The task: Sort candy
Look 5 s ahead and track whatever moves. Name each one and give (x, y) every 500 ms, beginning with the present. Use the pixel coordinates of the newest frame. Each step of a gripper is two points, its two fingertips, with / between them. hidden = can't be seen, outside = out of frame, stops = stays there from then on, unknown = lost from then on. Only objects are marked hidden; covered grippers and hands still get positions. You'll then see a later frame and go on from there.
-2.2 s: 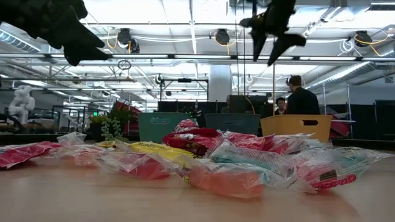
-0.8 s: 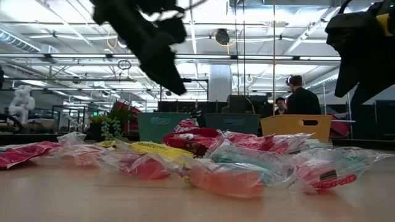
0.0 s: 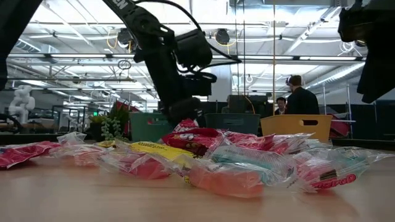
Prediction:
small red candy packet: hidden (194, 96) (170, 86) (156, 81) hidden hidden hidden hidden hidden hidden hidden
robot's left gripper: (191, 142)/(193, 144) (201, 89)/(202, 88) (168, 72)/(168, 72) (158, 80)/(159, 81) (156, 83)/(159, 83) (162, 81)/(164, 80) (171, 68)/(170, 65) (192, 100)/(189, 99) (185, 130)/(180, 129) (189, 120)/(185, 119) (176, 117)/(171, 116)
robot's right gripper: (359, 94)/(364, 102) (359, 80)/(349, 89) (325, 55)/(316, 72) (317, 58)/(310, 74) (315, 58)/(312, 76) (314, 57)/(312, 76) (316, 58)/(312, 76) (318, 59)/(311, 75) (324, 59)/(314, 75) (327, 60)/(316, 76) (327, 59)/(316, 76)

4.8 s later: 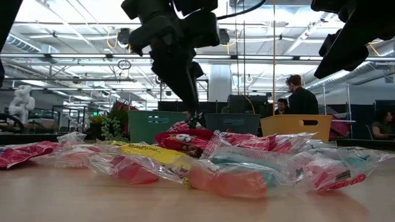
red and white candy packet: (182, 130) (182, 130) (179, 138) (182, 112) (183, 84) (168, 89) (156, 113) (155, 121) (155, 121) (163, 123) (163, 123)
green plastic bin: (157, 127) (157, 127) (157, 127) (157, 127) (157, 127) (157, 127) (157, 127) (157, 127) (157, 127) (165, 127) (165, 127)
robot's left gripper: (195, 109)/(191, 108) (180, 116)/(175, 115) (178, 140)/(173, 140) (174, 122)/(173, 122) (186, 69)/(186, 69) (162, 86)/(162, 86) (153, 108)/(154, 109) (164, 117)/(165, 118) (174, 130)/(175, 131) (182, 126)/(183, 127) (182, 108)/(182, 109)
robot's right gripper: (327, 60)/(316, 76) (327, 59)/(316, 75) (326, 57)/(316, 74) (327, 58)/(316, 75) (325, 59)/(315, 75) (308, 58)/(308, 75) (298, 59)/(304, 77) (293, 60)/(302, 78) stops

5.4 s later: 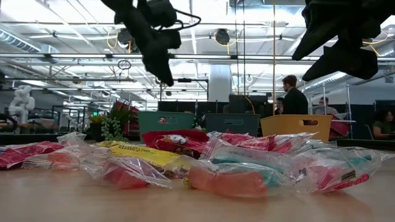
pink candy in clear wrapper: hidden hidden hidden hidden hidden hidden (244, 69) (273, 81) hidden hidden hidden
robot's left gripper: (170, 86)/(171, 85) (159, 82)/(165, 80) (154, 109)/(163, 108) (160, 138)/(170, 137) (165, 151)/(166, 151) (188, 104)/(189, 104) (238, 68)/(238, 68) (278, 87)/(278, 87) (284, 97)/(289, 94) (284, 95)/(289, 91) (253, 70)/(260, 67)
robot's right gripper: (293, 60)/(303, 79) (337, 79)/(344, 97) outside outside outside outside outside (382, 71)/outside (381, 70)/outside (382, 70)/outside (386, 68)/outside

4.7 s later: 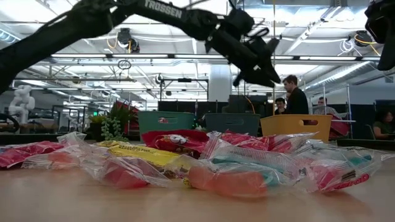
yellow and red candy packet: (109, 146) (109, 146) (109, 146) (109, 146) (109, 146) (108, 145) (105, 142) (121, 102) (178, 66) (225, 75) hidden
robot's left gripper: (274, 84)/(279, 80) (250, 70)/(257, 68) (217, 80)/(225, 79) (145, 92)/(153, 89) (126, 105)/(134, 104) (113, 135)/(120, 137) (107, 152)/(108, 152) (111, 107)/(111, 107) (184, 58)/(184, 58) (229, 79)/(230, 79) (226, 95)/(231, 93)
robot's right gripper: (383, 70)/outside (389, 61)/outside outside outside outside outside outside outside outside (380, 52)/(386, 78) (378, 52)/(388, 78)

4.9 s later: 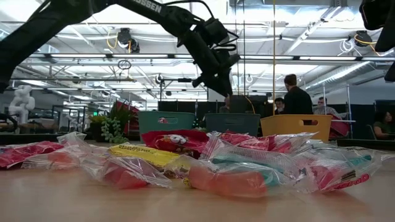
red candy in clear wrapper: hidden hidden hidden hidden hidden hidden hidden hidden hidden (201, 118) (236, 87)
pinkish red candy packet: (230, 137) (230, 137) (230, 137) (230, 137) (230, 137) (230, 137) (230, 137) (228, 135) (224, 132) (221, 129) (229, 134)
robot's left gripper: (227, 95)/(231, 93) (228, 94)/(232, 92) (224, 78)/(228, 75) (221, 57)/(224, 52) (132, 35)/(127, 25) (108, 44)/(102, 36) (98, 60)/(91, 53) (96, 60)/(88, 54) (91, 60)/(81, 53) (91, 57)/(82, 50) (97, 47)/(88, 39)
robot's right gripper: (378, 52)/(388, 78) (378, 52)/(388, 78) (382, 53)/(384, 78) (366, 52)/(360, 73) (294, 31)/(290, 52) (218, 69)/(230, 75) (196, 118)/(212, 116) (194, 133)/(207, 132) (197, 142)/(205, 141) (201, 123)/(201, 123) (224, 74)/(224, 74)

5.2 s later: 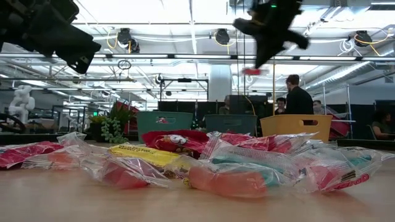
red candy in clear wrapper: (253, 72) (286, 89) hidden hidden hidden hidden hidden hidden hidden hidden hidden
pinkish red candy packet: (233, 138) (233, 138) (233, 138) (233, 138) (233, 138) (233, 138) (241, 129) (243, 88) (199, 54) hidden hidden
robot's left gripper: (100, 47)/(92, 39) (108, 48)/(102, 41) stops
robot's right gripper: (256, 68)/(256, 68) (291, 101)/(291, 101) (289, 103)/(297, 103) (283, 82)/(294, 88) (261, 92)/(267, 97) (248, 143)/(256, 144) (261, 151)/(261, 151) (253, 84)/(253, 84) (195, 66)/(195, 66) (174, 96)/(179, 98) (174, 90)/(182, 93)

